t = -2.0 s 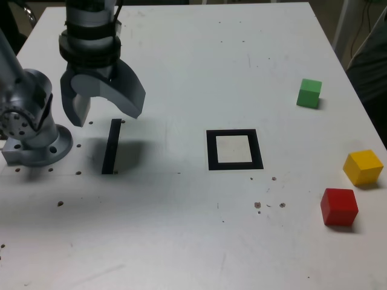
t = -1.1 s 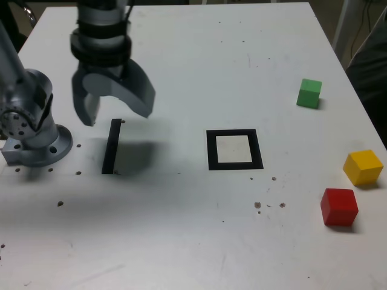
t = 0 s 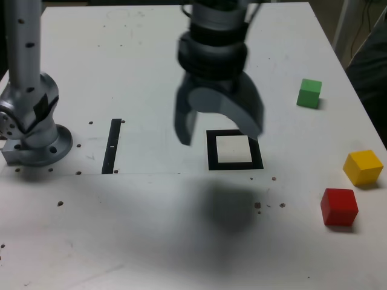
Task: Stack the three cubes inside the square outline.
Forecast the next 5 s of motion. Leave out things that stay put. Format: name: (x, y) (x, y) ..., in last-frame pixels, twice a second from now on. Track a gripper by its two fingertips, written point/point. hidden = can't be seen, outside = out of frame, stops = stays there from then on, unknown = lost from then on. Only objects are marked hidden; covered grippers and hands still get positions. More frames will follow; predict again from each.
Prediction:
red cube: (339, 207) (339, 207) (339, 207) (339, 207) (339, 207) (335, 206) (329, 205) (306, 187) (273, 158) (240, 129) (232, 132)
gripper: (252, 149)/(191, 135) (312, 177)/(246, 159) (353, 201)/(283, 184) (373, 227)/(306, 210) (360, 235)/(310, 223) (333, 227)/(312, 223) (332, 228)/(312, 223) (317, 210)/(297, 205) (268, 153)/(249, 148) (243, 139)/(225, 137) (241, 151)/(224, 150)

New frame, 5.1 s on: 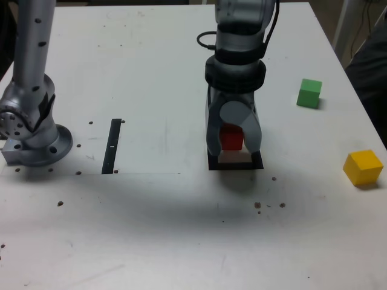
red cube: (232, 134) (233, 140) (232, 144) stops
yellow cube: (363, 167) (363, 167) (363, 167) (363, 167) (363, 167) (363, 167) (363, 167) (363, 167) (363, 167) (360, 167) (354, 167)
gripper: (240, 151)/(223, 150) (256, 158)/(223, 155) (272, 160)/(218, 156) (263, 138)/(208, 135) (289, 116)/(231, 113) (336, 143)/(276, 136) outside/(335, 155) outside/(338, 169) outside/(339, 179) (360, 181)/(342, 182) (358, 181)/(340, 182)

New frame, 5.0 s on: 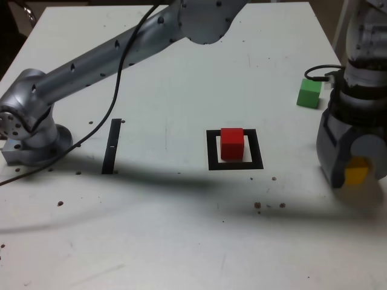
yellow cube: (354, 167) (340, 153) (307, 123) (258, 103) (250, 111) (241, 120) (236, 126) stops
gripper: (358, 181)/(340, 182) (350, 167)/(332, 167) (313, 138)/(294, 137) (266, 118)/(248, 117) (247, 128)/(229, 128) (246, 133)/(229, 132) (248, 140)/(226, 139) (275, 142)/(220, 139) (266, 120)/(212, 119) (280, 95)/(227, 93) (315, 87)/(265, 83)

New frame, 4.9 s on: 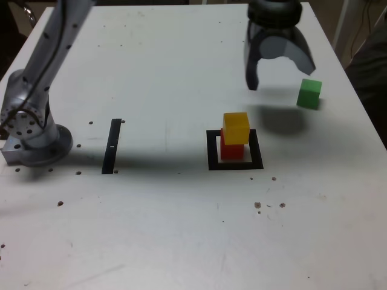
green cube: (309, 94) (309, 94) (309, 94) (309, 94) (309, 94) (309, 94) (306, 93) (304, 93) (301, 79) (269, 56) (236, 66)
gripper: (306, 88)/(256, 84) (345, 80)/(294, 79) (345, 87)/(295, 83) (342, 92)/(293, 83) (341, 98)/(296, 90) (314, 99)/(299, 96) (314, 98)/(300, 96) (314, 98)/(300, 96) (313, 84)/(298, 82) (282, 61)/(266, 59) (245, 67)/(227, 66)

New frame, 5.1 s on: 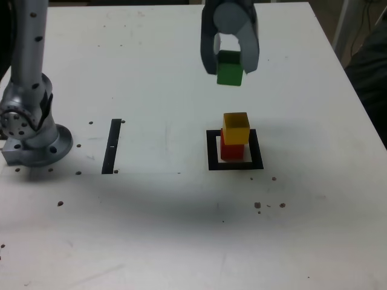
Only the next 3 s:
green cube: (230, 68) (228, 88) (234, 101) (236, 106) (238, 112) stops
gripper: (240, 72)/(223, 70) (240, 92)/(223, 92) (243, 105)/(226, 104) (276, 112)/(223, 109) (283, 117)/(223, 113) (267, 99)/(206, 98) (207, 99)/(149, 96)

